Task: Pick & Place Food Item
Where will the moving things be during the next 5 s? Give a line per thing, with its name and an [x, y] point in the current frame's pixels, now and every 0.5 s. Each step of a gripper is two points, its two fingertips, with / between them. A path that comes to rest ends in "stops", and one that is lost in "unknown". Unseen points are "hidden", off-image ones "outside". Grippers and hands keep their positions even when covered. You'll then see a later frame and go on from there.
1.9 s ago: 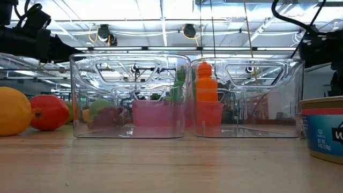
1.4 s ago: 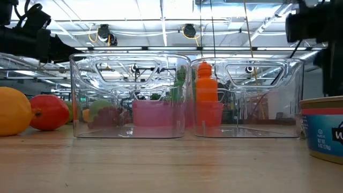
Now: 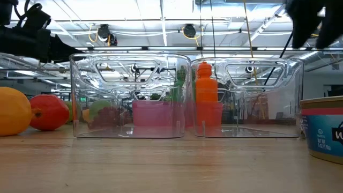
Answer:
gold tin can with pale label: [314, 124] [314, 124] [314, 124] [313, 124] [308, 124] [301, 123] [290, 123] [280, 122] [274, 121] [273, 120] [269, 106]
robot's right gripper: [326, 50]/[302, 50] [339, 110]/[314, 103] [306, 111]/[290, 99] [317, 99]/[298, 97] [322, 113]/[302, 108] [322, 125]/[311, 113] [327, 128]/[316, 115] [293, 119]/[285, 105] [285, 126]/[282, 120] [287, 124]/[287, 124] [270, 87]/[270, 87]

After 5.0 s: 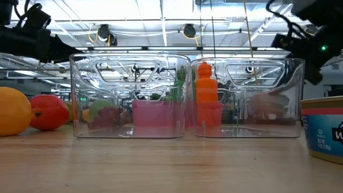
gold tin can with pale label: [269, 106] [250, 72] [223, 50] [221, 102] [221, 123] stops
Wild Planet salmon can: [326, 130] [326, 130] [326, 130] [326, 130] [326, 130] [326, 130] [326, 130] [326, 130] [326, 130] [319, 130] [309, 131]
robot's right gripper: [270, 87]/[270, 87] [252, 50]/[252, 50] [225, 30]/[225, 30] [213, 77]/[213, 77] [216, 38]/[216, 37] outside outside outside outside outside [319, 92]/[319, 92]

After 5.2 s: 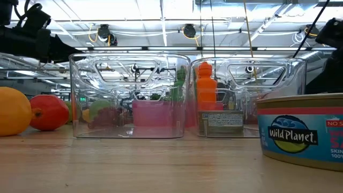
clear plastic bin: [130, 95] [130, 95] [130, 95] [130, 95] [130, 95] [130, 95] [130, 95] [130, 95] [130, 95] [128, 95] [120, 95]
clear plastic bin: [249, 98] [249, 98] [249, 98] [249, 98] [249, 98] [249, 98] [249, 98] [249, 98] [249, 98] [247, 98] [240, 98]
robot's right gripper: [304, 89]/[304, 89] [292, 78]/[292, 78] [295, 83]/[295, 83] [309, 110]/[296, 101] [302, 124]/[301, 123] [296, 113]/[296, 113] [280, 77]/[280, 77] [285, 73]/[285, 73] [300, 87]/[293, 88] [300, 105]/[295, 103] [262, 24]/[260, 24]

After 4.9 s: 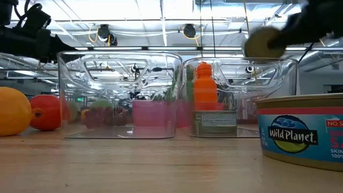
gold tin can with pale label: [215, 123] [215, 123] [210, 122] [205, 122] [200, 122] [202, 122] [208, 122] stops
blue and red pull-tab can: [264, 46] [228, 53] [218, 66] [208, 79] [198, 92] [200, 92] [209, 93] [211, 93] [208, 93] [205, 93] [202, 92]
clear plastic bin: [120, 95] [120, 95] [110, 95] [101, 94] [92, 94] stops
clear plastic bin: [240, 98] [240, 98] [231, 98] [222, 98] [213, 98] stops
robot's right gripper: [268, 37]/[265, 37] [232, 54]/[227, 46] [214, 71]/[210, 61] [210, 68]/[206, 53] [205, 26]/[202, 24] [195, 66]/[186, 62] [203, 82]/[192, 77] [214, 69]/[200, 63] [217, 76]/[201, 69] [215, 89]/[199, 78] [207, 79]/[200, 65]

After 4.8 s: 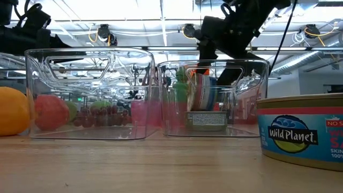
blue and red pull-tab can: [203, 92] [202, 92] [201, 92] [197, 93] [193, 90] [195, 92] [195, 90] [195, 88] [197, 90] [199, 96] [199, 100]
robot's right gripper: [210, 87]/[196, 75] [208, 67]/[205, 53] [202, 56]/[212, 63] [191, 71]/[204, 80] [183, 60]/[197, 75] [189, 75]/[198, 81] [190, 54]/[196, 67] [190, 67]/[195, 82] [190, 63]/[197, 89] [186, 65]/[195, 89] [187, 62]/[194, 78]

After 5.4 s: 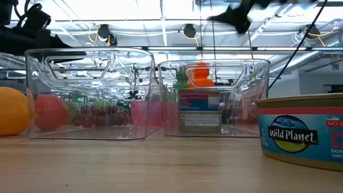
robot's right gripper: outside/[208, 5] outside outside outside outside outside/[342, 108] [311, 93]/[304, 91] [304, 119]/[301, 109] [320, 125]/[322, 111] [328, 104]/[326, 101] [321, 102]/[307, 104]

